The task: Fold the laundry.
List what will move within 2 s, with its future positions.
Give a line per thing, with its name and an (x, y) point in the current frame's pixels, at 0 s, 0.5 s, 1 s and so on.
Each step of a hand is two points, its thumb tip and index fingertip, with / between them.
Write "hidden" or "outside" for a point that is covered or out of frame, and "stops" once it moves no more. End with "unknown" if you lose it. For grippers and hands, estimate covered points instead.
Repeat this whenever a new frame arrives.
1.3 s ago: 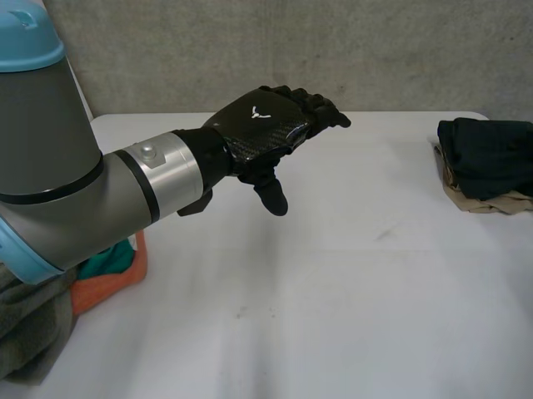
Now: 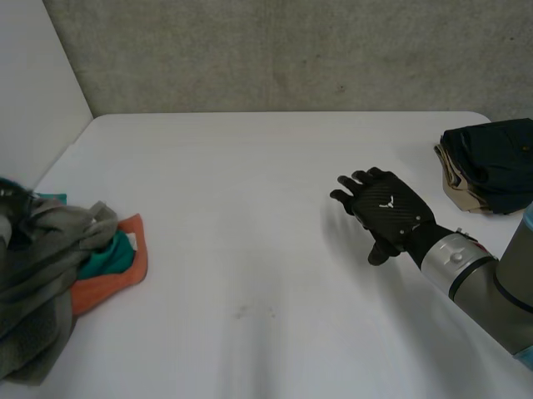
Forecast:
grey towel: (40, 284) (112, 271) (184, 258) (249, 242) (279, 218)
teal cloth: (68, 243) (64, 244) (60, 246) (57, 246) (60, 239)
left robot hand: outside outside outside (116, 243)/(140, 192) (119, 190)/(135, 151)
right robot hand: (373, 261)/(331, 195) (353, 269)/(320, 199) (332, 277)/(308, 204) (329, 269)/(312, 199) (384, 210)/(366, 165)

